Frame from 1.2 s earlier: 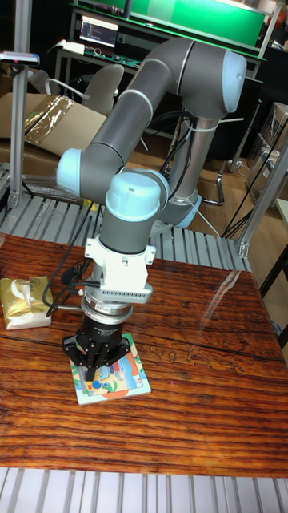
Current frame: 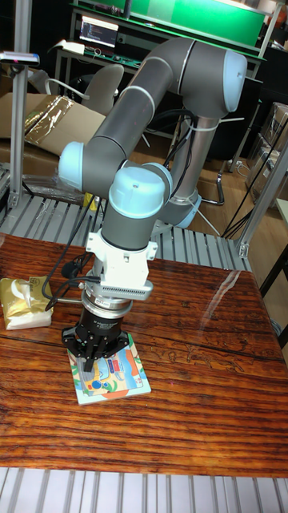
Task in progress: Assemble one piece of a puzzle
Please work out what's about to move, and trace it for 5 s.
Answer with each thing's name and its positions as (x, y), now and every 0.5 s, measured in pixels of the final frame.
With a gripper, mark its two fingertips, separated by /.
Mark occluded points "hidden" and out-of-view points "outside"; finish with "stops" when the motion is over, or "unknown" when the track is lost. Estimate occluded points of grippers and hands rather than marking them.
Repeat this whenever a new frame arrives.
black two-finger gripper: (85, 371)/(89, 372) (85, 371)/(89, 372) (85, 370)/(89, 371) (84, 369)/(88, 370) (84, 368)/(88, 369) (84, 367)/(88, 368) (84, 366)/(88, 367) stops

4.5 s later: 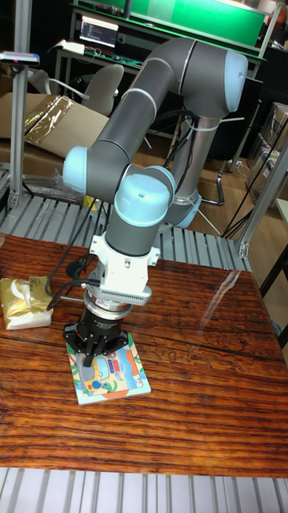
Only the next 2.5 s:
black two-finger gripper: (85, 366)/(89, 366) (85, 364)/(89, 365) (85, 363)/(89, 364) (83, 357)/(87, 358) (81, 351)/(85, 352) (80, 346)/(84, 348)

